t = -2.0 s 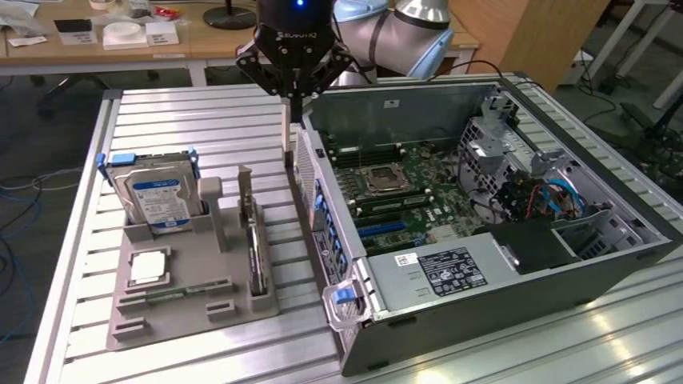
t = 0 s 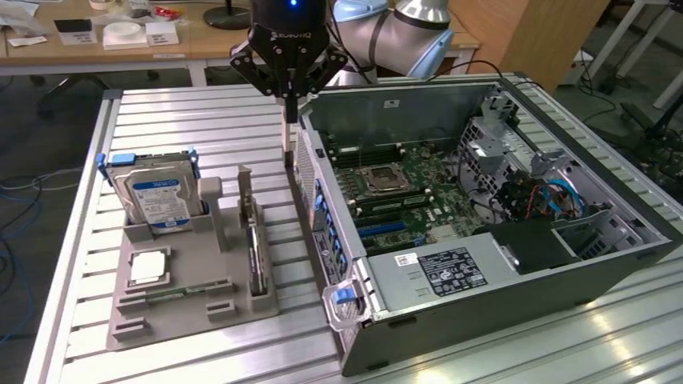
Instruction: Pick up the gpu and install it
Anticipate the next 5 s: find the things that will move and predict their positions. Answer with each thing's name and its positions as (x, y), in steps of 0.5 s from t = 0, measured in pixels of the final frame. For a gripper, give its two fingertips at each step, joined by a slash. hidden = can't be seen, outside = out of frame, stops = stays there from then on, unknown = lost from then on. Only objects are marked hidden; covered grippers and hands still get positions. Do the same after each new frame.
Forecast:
gripper: (291, 119)/(290, 119) (289, 119)/(289, 119) (289, 119)/(288, 119) (286, 119)/(285, 119) (285, 120)/(284, 120) (285, 120)/(284, 120) (283, 120)/(282, 120) (279, 120)/(279, 120) stops

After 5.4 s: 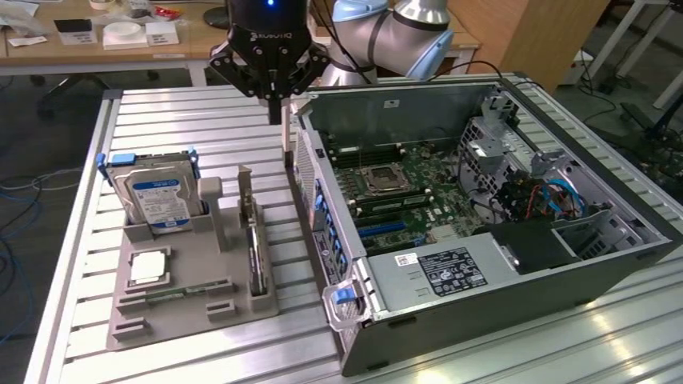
gripper: (275, 120)/(274, 120) (273, 121)/(272, 121) (270, 121)/(269, 121) (268, 121)/(268, 121) (268, 121)/(267, 121) (268, 121)/(267, 121) (268, 121)/(267, 121) (266, 121)/(266, 121) (262, 122)/(262, 122) stops

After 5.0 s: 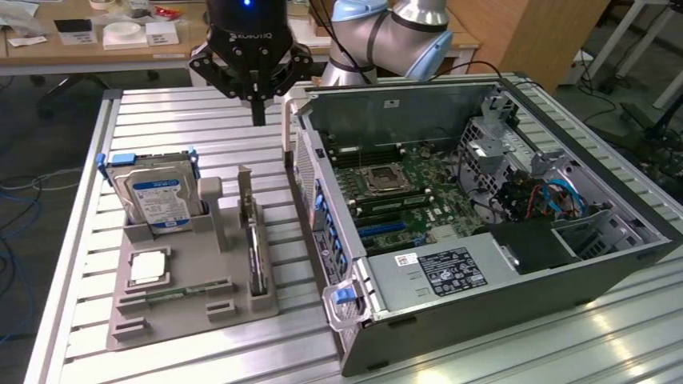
gripper: (259, 122)/(258, 122) (257, 122)/(257, 122) (253, 122)/(253, 122) (253, 122)/(252, 122) (252, 123)/(251, 123) (251, 123)/(251, 123) (252, 124)/(251, 124) (252, 124)/(251, 124) (251, 124)/(251, 124) (249, 125)/(248, 125) (244, 129)/(244, 129)

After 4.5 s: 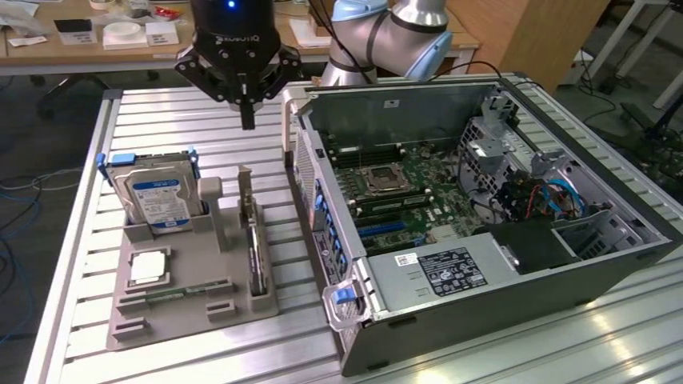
gripper: (249, 125)/(248, 125) (244, 129)/(244, 129) (241, 134)/(241, 134) (239, 141)/(238, 141) (236, 147)/(236, 147) (235, 152)/(235, 152) (235, 157)/(234, 157) stops

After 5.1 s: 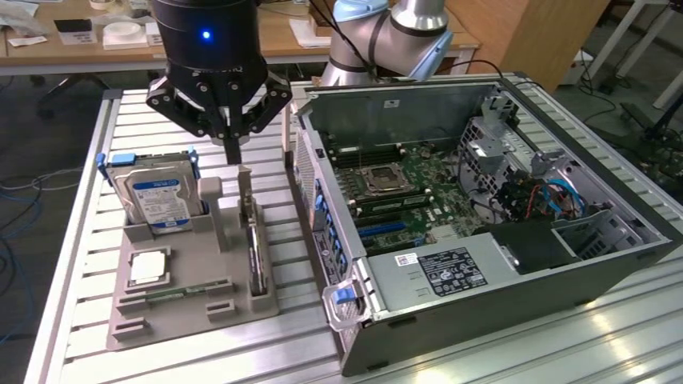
gripper: (235, 159)/(234, 159) (239, 159)/(231, 160) (247, 158)/(222, 160) (249, 158)/(219, 160) (250, 159)/(220, 161) (250, 159)/(220, 161) (250, 159)/(220, 161) (250, 160)/(220, 162) (250, 162)/(220, 164) stops

